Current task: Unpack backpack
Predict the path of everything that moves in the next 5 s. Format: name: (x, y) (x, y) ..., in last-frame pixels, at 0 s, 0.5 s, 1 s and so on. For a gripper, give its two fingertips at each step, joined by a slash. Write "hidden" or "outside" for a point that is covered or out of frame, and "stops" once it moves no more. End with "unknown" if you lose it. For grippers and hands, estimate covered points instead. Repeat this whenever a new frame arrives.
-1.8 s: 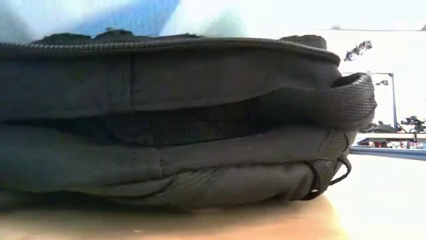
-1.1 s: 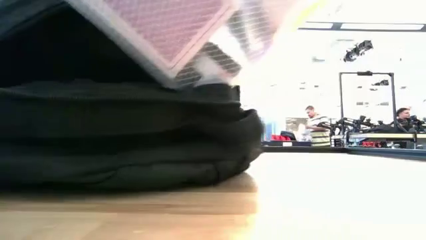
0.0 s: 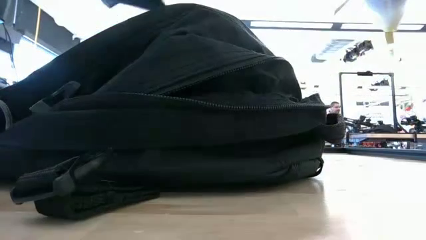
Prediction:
black backpack: (163, 110) (150, 113) (103, 136) (101, 128) (89, 133) (77, 138) (77, 139) (96, 131) (151, 125) (193, 121) (142, 128)
white mesh zipper pouch with green trim: (386, 12) (300, 17) (372, 33) (252, 62) (265, 74) (277, 86) (288, 90) (297, 83) hidden hidden (303, 83)
left gripper: (166, 9)/(160, 12) (193, 5)/(183, 9) (118, 10)/(92, 52) outside outside outside outside (90, 57)/(80, 57) outside outside outside
right gripper: outside outside outside outside outside outside (293, 25)/(297, 29) (295, 10)/(299, 13) outside outside (295, 11)/(299, 14)

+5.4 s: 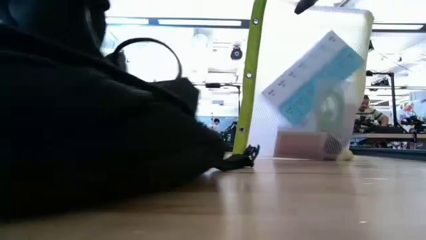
black backpack: (97, 133) (92, 136) (100, 134) (107, 132) (94, 135) (79, 139) stops
white mesh zipper pouch with green trim: (303, 83) (303, 83) (303, 83) (303, 83) (303, 83) (308, 81) (322, 91) (337, 123) (337, 145) (333, 152) (336, 154)
left gripper: (97, 120)/(83, 120) (76, 120)/(63, 120) (93, 118)/(80, 118) (120, 118)/(106, 118) (106, 123)/(92, 123) (100, 95)/(89, 94) (142, 48)/(138, 48) (194, 50)/(188, 53) (245, 70)/(236, 73) (261, 116)/(250, 121) (255, 149)/(248, 152)
right gripper: (294, 11)/(298, 15) (294, 11)/(297, 15) (294, 12)/(297, 15) (293, 12)/(297, 15) (293, 11)/(296, 15) (295, 11)/(299, 14) (313, 14)/(330, 30) (350, 21)/(397, 68) outside (366, 72)/(373, 75) (351, 96)/(363, 101)

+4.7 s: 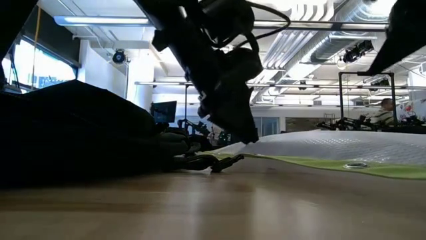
white mesh zipper pouch with green trim: (333, 152) (338, 155) (343, 157) (344, 160) (339, 147) (338, 117) (333, 101) (329, 98) (328, 97) (325, 94) (323, 92)
pink wall charger: hidden hidden hidden hidden hidden (336, 73) (333, 70) (332, 66) (328, 66) (321, 66) (313, 67)
left gripper: (258, 139)/(247, 144) (253, 155)/(248, 158) (252, 162)/(249, 164) (248, 161)/(244, 163) (249, 115)/(240, 119) (260, 68)/(253, 72) (256, 37)/(250, 41) (249, 30)/(243, 35) (252, 32)/(246, 37) (257, 26)/(252, 31) (262, 21)/(258, 26)
right gripper: (366, 72)/(373, 75) (341, 112)/(356, 118) (329, 133)/(341, 138) (331, 134)/(338, 137) (318, 100)/(324, 102) (314, 49)/(320, 52) (310, 25)/(315, 30) (303, 23)/(309, 27) (299, 23)/(305, 28) (293, 25)/(298, 29) (288, 26)/(292, 30)

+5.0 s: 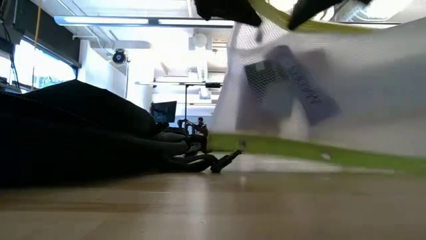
white mesh zipper pouch with green trim: (323, 92) (321, 96) (320, 99) (318, 102) (316, 101) (317, 101) (320, 102) (326, 103) (326, 103) (324, 103) (322, 103)
pink wall charger: (313, 67) (321, 83) (330, 100) (337, 113) (337, 113) (335, 114) (341, 115) (354, 120) (354, 119) (352, 119) (348, 121)
left gripper: (262, 21)/(258, 26) (262, 30)/(258, 35) (263, 39)/(258, 45) (263, 45)/(258, 51) (261, 43)/(256, 49) (256, 47)/(251, 53) (254, 47)/(249, 53) (266, 32)/(260, 39) (276, 29)/(271, 37) (274, 32)/(269, 39) (270, 35)/(265, 42)
right gripper: (288, 26)/(292, 30) outside outside outside (270, 31)/(276, 37) (266, 30)/(272, 36) (272, 32)/(278, 37) (285, 35)/(291, 41) (284, 34)/(290, 39) (286, 34)/(293, 40) (287, 30)/(294, 36)

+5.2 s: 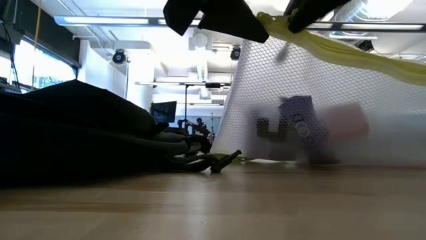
white mesh zipper pouch with green trim: (321, 103) (317, 104) (314, 105) (307, 112) (308, 121) (310, 126) (303, 129) (300, 130) (300, 131) (300, 133) (300, 135)
pink wall charger: (346, 122) (336, 120) (320, 121) (307, 137) (312, 149) (322, 152) (323, 152) (325, 152) (323, 152) (318, 151) (313, 151)
left gripper: (269, 36)/(264, 43) (259, 39)/(253, 45) (238, 51)/(233, 56) (214, 77)/(208, 83) (221, 74)/(215, 80) (242, 47)/(234, 56) (250, 21)/(240, 35) (248, 27)/(238, 41) (247, 30)/(237, 44) (245, 31)/(237, 46) (244, 32)/(236, 47)
right gripper: (288, 27)/(294, 33) (308, 31)/(314, 37) (380, 46)/(385, 50) outside outside outside outside (330, 113)/(345, 125) (323, 117)/(338, 131) (312, 124)/(325, 142) (301, 130)/(313, 153)

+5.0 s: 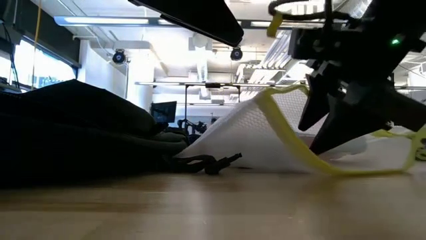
white mesh zipper pouch with green trim: (300, 135) (297, 134) (295, 138) (292, 142) (287, 140) (283, 135) (283, 135) (283, 135) (283, 135) (283, 137) (283, 140)
pink wall charger: (313, 151) (324, 157) (316, 159) (302, 158) (314, 118) (346, 58) hidden hidden hidden hidden hidden
left gripper: (244, 32)/(236, 47) (242, 37)/(235, 50) (241, 66)/(232, 77) (240, 93)/(230, 103) (240, 101)/(230, 111) (248, 91)/(240, 100) (270, 65)/(264, 73) (276, 76)/(268, 84) (251, 53)/(244, 60) (236, 38)/(230, 46) (236, 39)/(230, 46)
right gripper: (301, 130)/(313, 153) (316, 117)/(347, 136) (312, 136)/(338, 152) (302, 157)/(318, 168) (306, 119)/(332, 127) (306, 76)/(344, 82) (263, 123)/(280, 127) (253, 119)/(272, 122) (278, 97)/(290, 102) (289, 109)/(292, 121) (268, 144)/(265, 166)

